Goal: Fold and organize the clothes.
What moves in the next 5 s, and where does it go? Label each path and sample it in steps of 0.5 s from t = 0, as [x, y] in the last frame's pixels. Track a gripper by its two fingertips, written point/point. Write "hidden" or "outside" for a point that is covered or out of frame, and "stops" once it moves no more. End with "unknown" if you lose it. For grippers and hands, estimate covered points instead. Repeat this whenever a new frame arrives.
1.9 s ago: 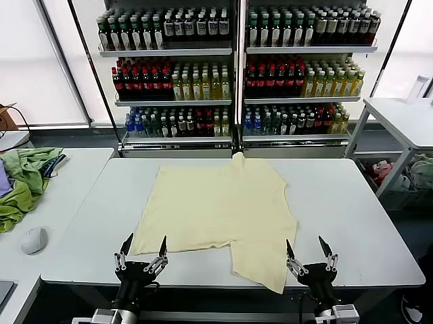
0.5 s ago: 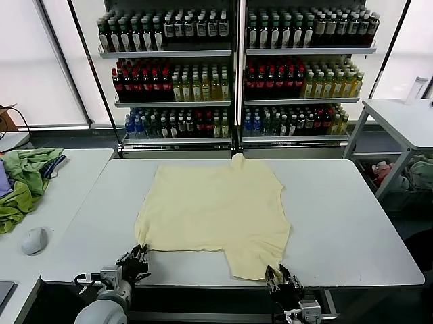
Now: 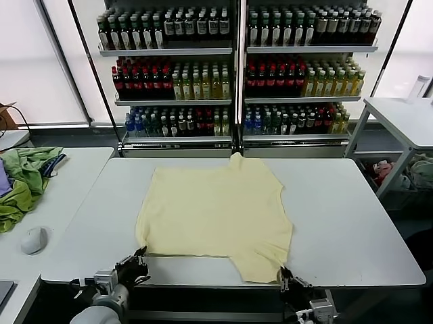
pale yellow T-shirt: [219, 215] [220, 207] [219, 196] [219, 194] [218, 194] [217, 194] [217, 194] [218, 199] [224, 221] [227, 233] [228, 238]
robot's left gripper: [143, 244]/[145, 244] [144, 224]/[145, 224] [148, 212]/[149, 212] [151, 207]/[153, 207] [146, 209]/[158, 210] [135, 216]/[155, 218] [148, 221]/[153, 221] [150, 230]/[152, 230] [150, 254]/[152, 254] [136, 257]/[151, 260] [129, 224]/[156, 227]
robot's right gripper: [292, 250]/[289, 250] [294, 219]/[292, 220] [284, 197]/[282, 198] [274, 192]/[272, 193] [280, 200]/[266, 205] [288, 216]/[266, 221] [279, 224]/[271, 225] [284, 234]/[281, 234] [298, 262]/[295, 262] [315, 248]/[297, 253] [304, 212]/[278, 217]

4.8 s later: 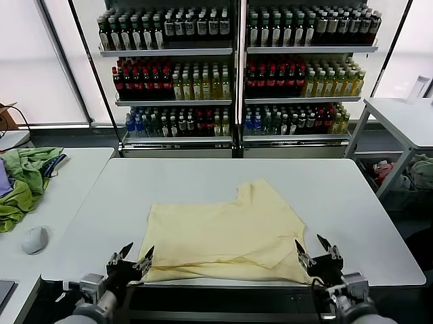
pale yellow T-shirt: [229, 238] [228, 238] [227, 238] [227, 237] [225, 237] [224, 235] [224, 238] [225, 245] [226, 249] [226, 249] [220, 249]
robot's left gripper: [130, 239]/[154, 243] [138, 209]/[163, 211] [148, 205]/[171, 207] [151, 208]/[168, 210] [159, 213]/[163, 213] [157, 202]/[158, 202] [155, 201]/[157, 201] [160, 226]/[161, 226] [154, 235]/[165, 238] [133, 246]/[160, 249] [140, 258]/[153, 259]
robot's right gripper: [313, 226]/[287, 232] [289, 196]/[266, 201] [277, 184]/[256, 188] [273, 189]/[256, 192] [266, 192]/[259, 193] [263, 183]/[261, 183] [278, 187]/[276, 187] [288, 215]/[286, 215] [290, 226]/[277, 229] [299, 230]/[273, 236] [300, 230]/[274, 236]

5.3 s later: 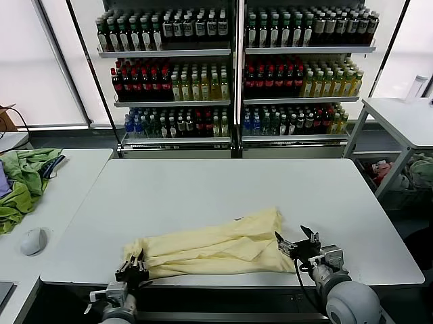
pale yellow T-shirt: [213, 249] [154, 240] [145, 239] [157, 240] [162, 242] [162, 242] [162, 242] [163, 242] [164, 241] [139, 234] [91, 221]
robot's left gripper: [135, 257]/[139, 256] [66, 220]/[68, 220] [104, 208]/[106, 208] [167, 219]/[169, 218] [185, 218]/[193, 216] [147, 216]/[170, 214] [115, 230]/[141, 228] [124, 239]/[141, 238] [137, 237]/[139, 236] [122, 226]/[123, 225] [51, 194]/[52, 193]

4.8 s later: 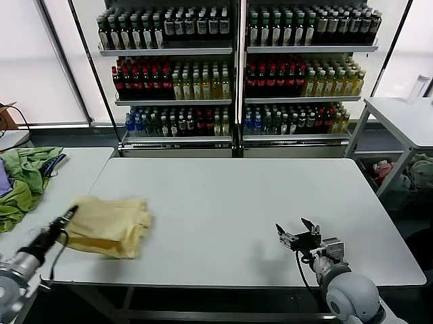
pale yellow T-shirt: [107, 227] [66, 213] [131, 225] [164, 230] [164, 230] [176, 224] [188, 219] [208, 210] [227, 202] stops
robot's left gripper: [78, 209]/[79, 208] [73, 196]/[75, 195] [157, 219]/[159, 219] [196, 214]/[207, 218] [150, 198]/[176, 201] [112, 200]/[141, 199] [105, 203]/[134, 202] [107, 203]/[137, 203] [112, 204]/[143, 206] [117, 205]/[148, 207] [119, 205]/[151, 208]
robot's right gripper: [301, 221]/[276, 227] [297, 222]/[272, 228] [297, 222]/[271, 228] [289, 220]/[263, 226] [243, 221]/[219, 225] [202, 221]/[184, 222] [204, 216]/[200, 216] [239, 194]/[236, 195] [271, 176]/[257, 181] [304, 201]/[276, 206] [321, 205]/[290, 210]

